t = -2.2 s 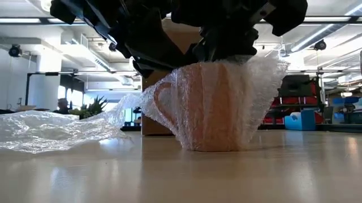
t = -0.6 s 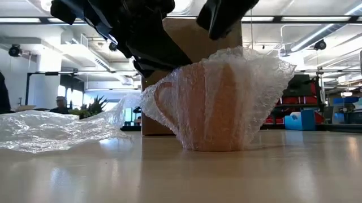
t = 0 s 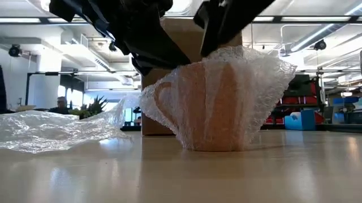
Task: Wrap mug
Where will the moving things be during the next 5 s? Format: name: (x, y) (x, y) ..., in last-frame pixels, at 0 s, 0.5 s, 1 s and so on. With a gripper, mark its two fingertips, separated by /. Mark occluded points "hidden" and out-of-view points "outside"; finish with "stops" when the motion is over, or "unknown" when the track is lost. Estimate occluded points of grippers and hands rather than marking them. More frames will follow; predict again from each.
orange mug: (208, 107) (222, 90) (231, 80) hidden hidden hidden hidden hidden hidden hidden hidden
bubble wrap sheet: (218, 98) (226, 85) (231, 77) hidden hidden hidden hidden hidden hidden hidden hidden
bubble wrap sheet: (59, 129) (59, 129) (59, 129) (59, 129) (59, 129) (59, 129) (59, 129) (59, 129) (59, 129) (80, 133) (93, 135)
left gripper: (190, 63)/(183, 68) (187, 63)/(182, 69) (184, 62)/(181, 69) (183, 60)/(180, 67) (182, 58)/(179, 64) (181, 57)/(178, 63) (180, 57)/(177, 64) (151, 77)/(148, 78) (111, 118)/(112, 115) (140, 127)/(144, 124) (143, 120)/(141, 114)
right gripper: (218, 47)/(204, 56) (234, 67)/(222, 64) (237, 77)/(228, 68) (222, 71)/(214, 64) (207, 65)/(201, 61) (199, 69)/(193, 65) (199, 69)/(192, 65) outside outside (268, 48)/(251, 38) (253, 84)/(236, 85)

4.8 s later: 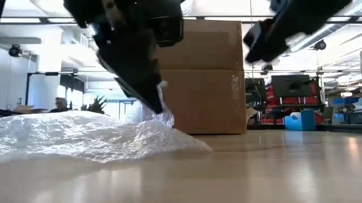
bubble wrap sheet: (93, 135) (93, 135) (96, 130) (84, 95) (93, 87) (107, 87) (122, 94) (152, 110) (187, 116) (212, 118) (215, 123)
left gripper: (159, 113)/(152, 105) (119, 130)/(124, 127) (129, 149)/(134, 147) (115, 72)/(122, 59) (107, 44)/(114, 33) (101, 29)/(107, 22) (92, 26)/(99, 20) (84, 48)/(87, 39) (82, 58)/(81, 51) (98, 35)/(101, 21) (77, 130)/(83, 129)
right gripper: (266, 61)/(248, 62) (233, 118)/(217, 118) (223, 119)/(211, 118) (183, 85)/(178, 81) (200, 92)/(196, 87) (232, 108)/(228, 103) (262, 115)/(257, 110) (291, 98)/(282, 96) (309, 69)/(290, 71) (309, 50)/(287, 53) (338, 48)/(312, 56)

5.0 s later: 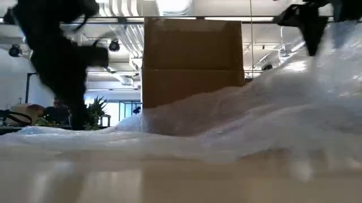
bubble wrap sheet: (215, 123) (215, 120) (203, 129) (192, 139) (189, 142) (187, 144) stops
yellow mug: hidden hidden hidden hidden hidden hidden hidden (197, 97) (188, 105) stops
left gripper: (77, 130)/(83, 129) (67, 140)/(75, 139) (78, 131)/(84, 129) (89, 123)/(93, 119) (99, 110)/(103, 100) (103, 105)/(107, 95) (103, 104)/(106, 94) (103, 103)/(106, 94) (103, 103)/(106, 94) (106, 101)/(108, 92) (113, 94)/(117, 83)
right gripper: (338, 48)/(312, 56) outside outside outside outside outside outside (213, 79)/(210, 74) (230, 70)/(225, 69) (268, 52)/(262, 56) outside

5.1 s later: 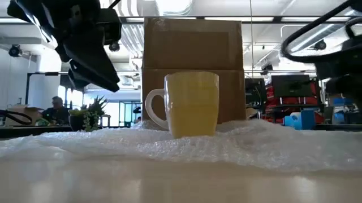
bubble wrap sheet: (187, 144) (201, 121) (158, 112) (164, 108) (165, 110) (161, 116) (161, 116) (179, 109) (189, 106) (191, 107) (194, 106)
yellow mug: (188, 105) (188, 105) (188, 105) (189, 106) (191, 106) (193, 107) (191, 103) (207, 104) (220, 105) (224, 106) (225, 106)
left gripper: (116, 92)/(119, 81) (126, 85)/(130, 73) (137, 70)/(141, 58) (174, 52)/(176, 45) (182, 70)/(187, 65) (184, 73)/(189, 69) (176, 78)/(182, 72) (189, 73)/(194, 69) (201, 66)/(206, 62) (207, 63)/(212, 57) (208, 70)/(213, 65)
right gripper: outside (294, 81)/(288, 76) (197, 53)/(192, 50) (199, 64)/(195, 59) (207, 68)/(202, 63) (202, 38)/(199, 34) (205, 58)/(200, 54) (227, 72)/(222, 68) (242, 82)/(236, 78) (244, 80)/(239, 76) (247, 68)/(242, 65)

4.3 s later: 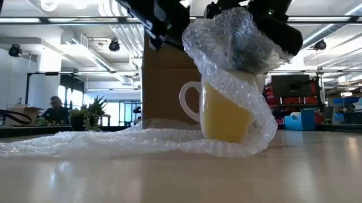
bubble wrap sheet: (189, 107) (193, 106) (196, 106) (198, 105) (199, 107) (201, 110) (198, 107) (198, 107) (195, 106) (192, 107) (192, 107)
yellow mug: (224, 105) (224, 106) (225, 106) (225, 107) (228, 106) (235, 105) (227, 107) (227, 107) (227, 106) (232, 105) (232, 105)
left gripper: (207, 60)/(212, 54) (207, 67)/(213, 62) (208, 74)/(213, 70) (209, 78)/(214, 74) (213, 70)/(217, 65) (221, 51)/(225, 43) (213, 76)/(217, 72) (212, 76)/(217, 72) (212, 76)/(217, 72) (221, 45)/(225, 36) (216, 31)/(219, 25)
right gripper: (243, 85)/(238, 81) (246, 73)/(240, 69) (248, 62)/(243, 58) (247, 57)/(242, 53) (246, 67)/(241, 62) (257, 83)/(252, 79) (245, 76)/(240, 72) (240, 68)/(235, 63) (233, 68)/(227, 63) (247, 83)/(241, 80) (247, 83)/(241, 80)

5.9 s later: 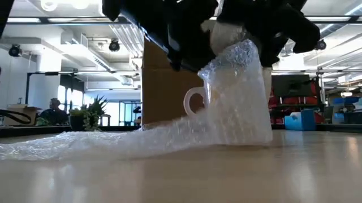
bubble wrap sheet: (178, 117) (176, 117) (178, 120) (177, 121) (178, 122) (179, 120) (177, 109) (174, 98) (182, 89) (220, 89) (225, 92)
left gripper: (212, 74)/(218, 69) (210, 76)/(215, 72) (219, 42)/(223, 37) (211, 73)/(216, 67) (203, 73)/(208, 68) (166, 61)/(170, 57) (155, 53)/(159, 48) (144, 44)/(149, 40) (148, 44)/(154, 39) (202, 70)/(208, 65) (204, 70)/(210, 65)
right gripper: (249, 85)/(243, 81) (224, 47)/(219, 43) (250, 83)/(244, 80) (245, 78)/(239, 74) (235, 63)/(228, 58) (248, 80)/(242, 76) (247, 81)/(241, 77) (247, 81)/(241, 77) (246, 81)/(241, 77) (248, 75)/(242, 71) (253, 54)/(245, 50)

